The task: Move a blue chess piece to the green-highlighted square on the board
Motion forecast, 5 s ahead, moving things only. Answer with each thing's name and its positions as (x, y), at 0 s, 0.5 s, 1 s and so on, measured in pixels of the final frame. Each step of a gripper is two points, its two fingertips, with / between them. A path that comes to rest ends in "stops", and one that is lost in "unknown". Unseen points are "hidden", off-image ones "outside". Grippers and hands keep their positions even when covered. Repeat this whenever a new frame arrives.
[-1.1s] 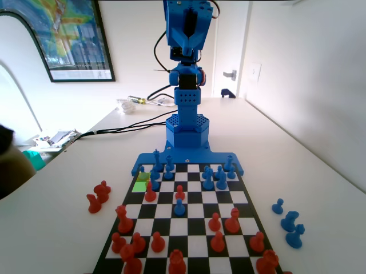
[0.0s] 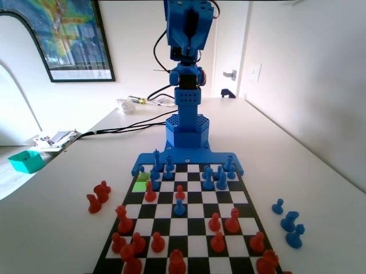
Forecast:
gripper: (183, 69)/(189, 70) (192, 73)/(192, 73) (171, 91)/(171, 91) (145, 121)/(146, 120) (117, 145)/(123, 143) (128, 163)/(136, 161) (140, 177)/(148, 175) (140, 182)/(148, 180) (143, 184)/(150, 181) (142, 184)/(148, 182) (142, 182)/(144, 181)

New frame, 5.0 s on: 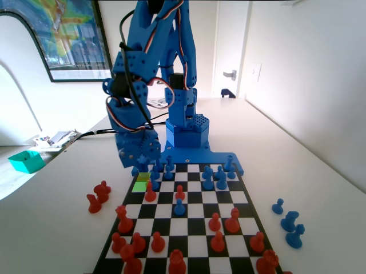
blue pawn: (143, 172) (134, 178) (134, 191) (136, 194) stops
gripper: (142, 182)/(144, 181) (135, 189)/(136, 189) (134, 203)/(136, 202) (135, 207)/(138, 207) (138, 201)/(148, 198) (130, 188)/(139, 185) (129, 144)/(129, 144) (156, 92)/(156, 92) (176, 79)/(176, 79) (182, 83)/(182, 83) (185, 70)/(185, 70)

